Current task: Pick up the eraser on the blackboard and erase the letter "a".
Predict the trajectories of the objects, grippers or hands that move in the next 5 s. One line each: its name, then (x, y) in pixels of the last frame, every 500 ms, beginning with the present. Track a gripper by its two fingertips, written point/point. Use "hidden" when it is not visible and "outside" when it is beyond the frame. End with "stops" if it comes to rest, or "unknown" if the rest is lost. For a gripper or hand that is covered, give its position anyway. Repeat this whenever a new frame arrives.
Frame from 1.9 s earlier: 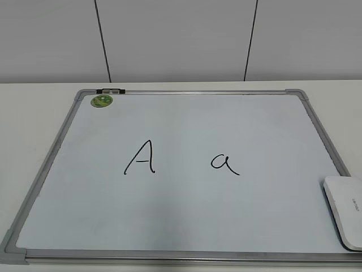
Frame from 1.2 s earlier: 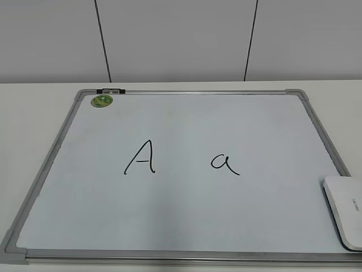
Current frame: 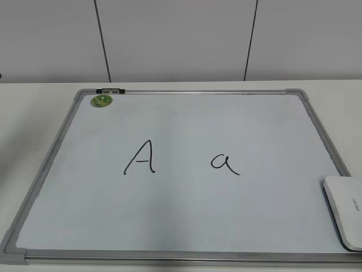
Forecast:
robot's left gripper: (3, 94)/(20, 94) (36, 114)/(50, 114) (53, 125)/(66, 125) (58, 133)/(70, 134) (60, 145)/(71, 145) (58, 144)/(70, 144) (60, 143)/(71, 143) (60, 143)/(71, 143) (62, 143)/(70, 143) (66, 143)/(68, 143) (66, 143)/(68, 143)

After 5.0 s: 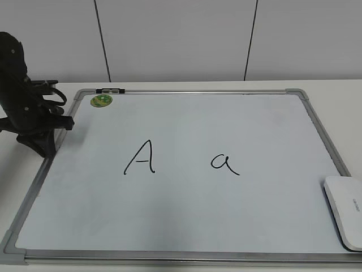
white eraser: (352, 212) (352, 212) (352, 212) (352, 212) (352, 212) (352, 212) (352, 212) (352, 212) (350, 208) (338, 188) (302, 164)
robot's right gripper: outside outside outside outside (343, 216)/outside (339, 205)/outside (340, 212)/outside (337, 214)/outside (338, 213)/outside (339, 193)/outside (283, 164)/(313, 161)

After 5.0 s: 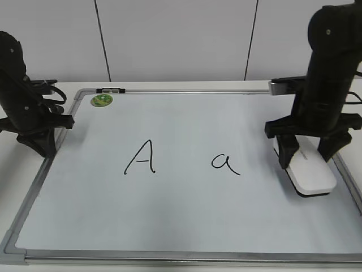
white eraser: (305, 164) (272, 157) (258, 165) (246, 169) (226, 174) (223, 174) (236, 163) (259, 146) (293, 133) (328, 120) (335, 129)
robot's right gripper: (287, 167)/(317, 163) (252, 156)/(278, 153) (241, 166)/(267, 163) (227, 173)/(252, 167) (203, 180)/(227, 173) (205, 178)/(228, 172) (225, 164)/(249, 161) (239, 136)/(264, 133) (300, 97)/(329, 98) (323, 114)/(353, 114) (319, 126)/(348, 126)

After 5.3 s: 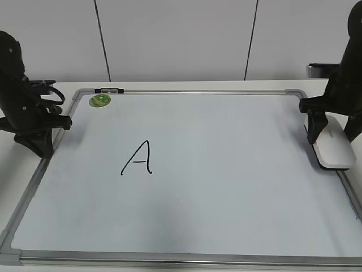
white eraser: (330, 142) (326, 147) (322, 153) stops
robot's left gripper: (66, 144)/(69, 144) (66, 144)/(69, 144) (66, 144)/(69, 144) (65, 144)/(69, 144) (41, 122)/(73, 123) (35, 130)/(61, 131) (20, 64)/(46, 69) outside outside outside outside
robot's right gripper: (314, 142)/(341, 143) (309, 147)/(336, 149) (307, 153)/(334, 155) (300, 138)/(334, 140) (305, 121)/(339, 123) (303, 92)/(331, 97) (319, 84)/(349, 90) (344, 112)/outside outside outside outside

